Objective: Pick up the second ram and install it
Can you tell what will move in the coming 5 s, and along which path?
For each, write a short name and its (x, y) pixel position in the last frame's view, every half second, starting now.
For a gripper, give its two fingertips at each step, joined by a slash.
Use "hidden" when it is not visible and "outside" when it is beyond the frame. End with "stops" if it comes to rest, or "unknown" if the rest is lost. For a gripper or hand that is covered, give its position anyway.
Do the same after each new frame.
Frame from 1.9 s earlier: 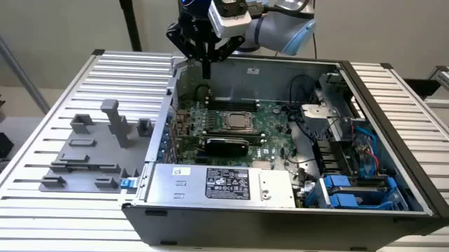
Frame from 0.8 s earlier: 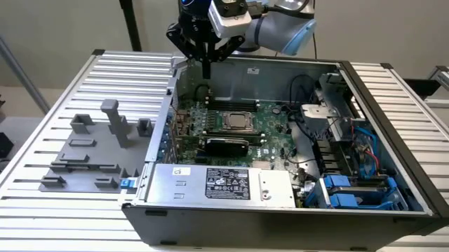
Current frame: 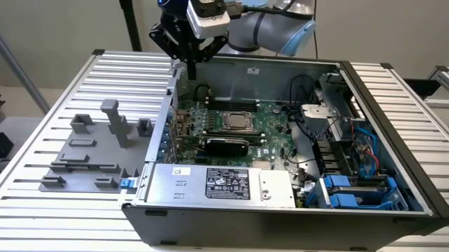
gripper: (193, 79)/(193, 79) (181, 80)/(181, 80) (168, 81)/(168, 81) (156, 81)/(156, 81) (143, 83)/(143, 83) (131, 84)/(131, 84) (118, 85)/(118, 85) (106, 86)/(106, 86) (94, 88)/(94, 88) (82, 89)/(82, 89) (70, 91)/(70, 91)

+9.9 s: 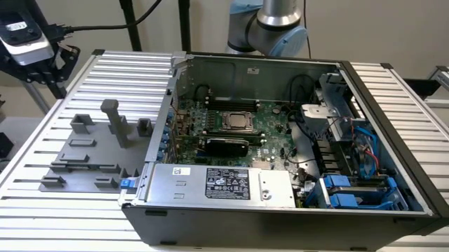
gripper: (63, 97)/(63, 97) (64, 99)/(64, 99) (64, 100)/(64, 100) (64, 102)/(64, 102) (65, 103)/(65, 103) (65, 104)/(65, 104) (66, 106)/(66, 106) (66, 107)/(66, 107) (67, 108)/(67, 108) stops

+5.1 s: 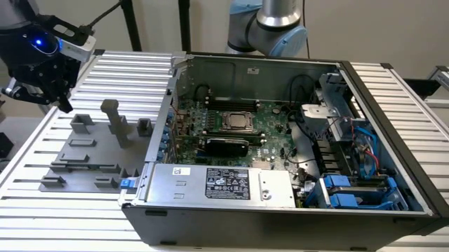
gripper: (68, 112)/(68, 112) (69, 113)/(69, 113) (69, 115)/(69, 115) (70, 117)/(70, 117) (71, 119)/(71, 119) (72, 121)/(72, 121) (73, 124)/(73, 124) (73, 126)/(73, 126) (72, 130)/(72, 130) (72, 134)/(72, 134) (73, 137)/(73, 137)

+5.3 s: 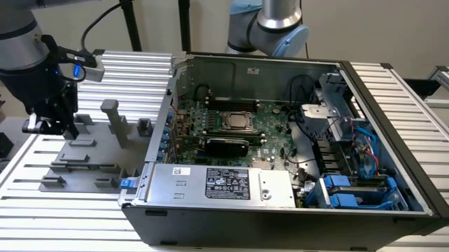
gripper: (80, 118)/(60, 151) (80, 119)/(61, 152) (82, 122)/(63, 155) (83, 125)/(65, 158) (85, 128)/(67, 161) (86, 131)/(69, 164) (88, 134)/(70, 166) (89, 137)/(72, 169) (90, 139)/(74, 172) (91, 141)/(75, 174) (91, 143)/(74, 176)

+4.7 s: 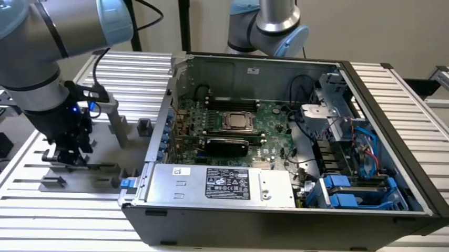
gripper: (91, 142)/(75, 174) (91, 144)/(74, 177) (92, 147)/(76, 180) (93, 148)/(77, 181) (92, 149)/(77, 183) (93, 149)/(77, 182) (88, 168)/(88, 168) stops

